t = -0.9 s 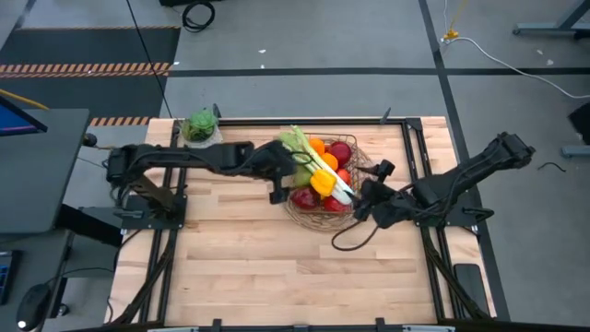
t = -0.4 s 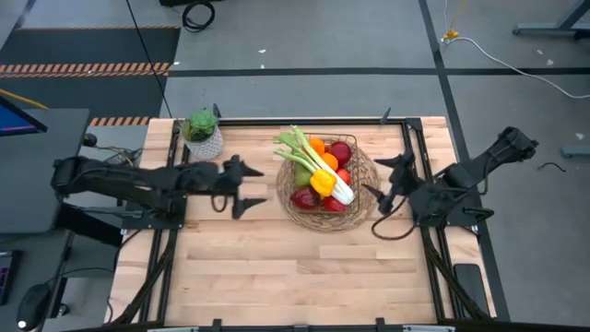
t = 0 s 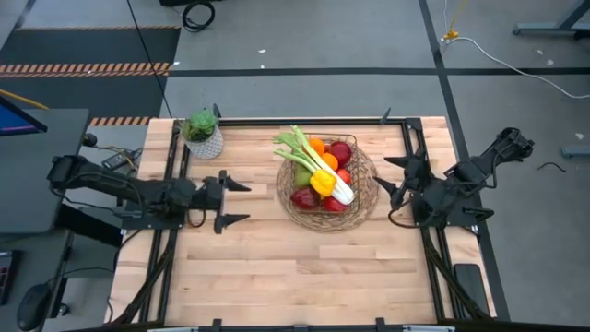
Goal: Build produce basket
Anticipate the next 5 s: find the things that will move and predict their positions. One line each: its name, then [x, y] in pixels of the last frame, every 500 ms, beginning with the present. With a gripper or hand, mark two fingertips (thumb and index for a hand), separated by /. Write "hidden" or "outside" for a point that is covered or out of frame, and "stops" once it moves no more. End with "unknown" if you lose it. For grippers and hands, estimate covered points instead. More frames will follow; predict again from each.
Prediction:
robot's left gripper: [253, 189]/[252, 214] [243, 196]/[238, 220] [239, 196]/[233, 220] [238, 189]/[234, 213] [238, 189]/[234, 213] [238, 189]/[234, 212] [238, 189]/[234, 212] [238, 189]/[234, 212] [238, 191]/[235, 209] [237, 201]/[237, 202] [237, 200]/[237, 200]
robot's right gripper: [373, 177]/[384, 159] [374, 184]/[381, 169] [374, 194]/[378, 177] [375, 211]/[374, 194] [368, 189]/[370, 179] [363, 179]/[365, 173] [363, 177]/[363, 177] [362, 183]/[362, 183] stops

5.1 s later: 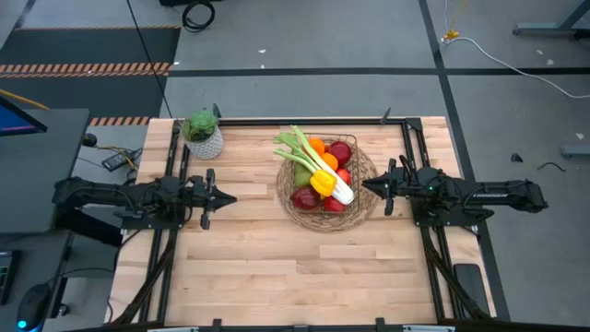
short black cable tie: [551, 165] [551, 165] [551, 165] [551, 165] [551, 165] [551, 165] [551, 165] [551, 165] [533, 154] [523, 148] hidden
passerby's left hand: outside outside outside outside outside outside [520, 6]/[513, 8] [532, 30]/[522, 31] [533, 37]/[524, 38] [548, 53]/[541, 55] [577, 78]/[572, 83]
passerby's right hand: outside outside outside outside outside outside outside [561, 135]/[564, 142] [535, 147]/[535, 154] [540, 127]/[539, 133] [582, 70]/[580, 77]

